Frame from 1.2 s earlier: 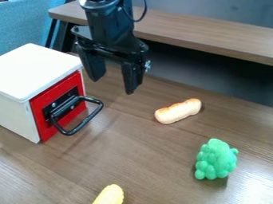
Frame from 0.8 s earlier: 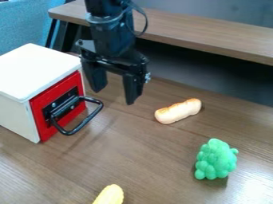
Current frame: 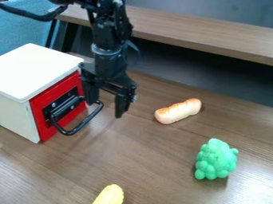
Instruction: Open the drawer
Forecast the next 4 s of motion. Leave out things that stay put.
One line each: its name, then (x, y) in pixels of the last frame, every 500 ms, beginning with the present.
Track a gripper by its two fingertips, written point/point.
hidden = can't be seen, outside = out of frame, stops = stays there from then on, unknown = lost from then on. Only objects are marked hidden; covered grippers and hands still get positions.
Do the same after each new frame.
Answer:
red-fronted wooden drawer with black handle: (38, 97) (38, 97) (38, 97) (44, 99) (52, 103) (67, 110) (74, 113) (79, 115) (80, 115)
black robot gripper: (91, 104)/(119, 117) (83, 107)/(109, 119) (85, 117)/(110, 128) (93, 129)/(118, 139) (106, 142)/(131, 150) (123, 149)/(148, 160) (132, 152)/(157, 164) (133, 145)/(159, 160) (122, 112)/(152, 125)

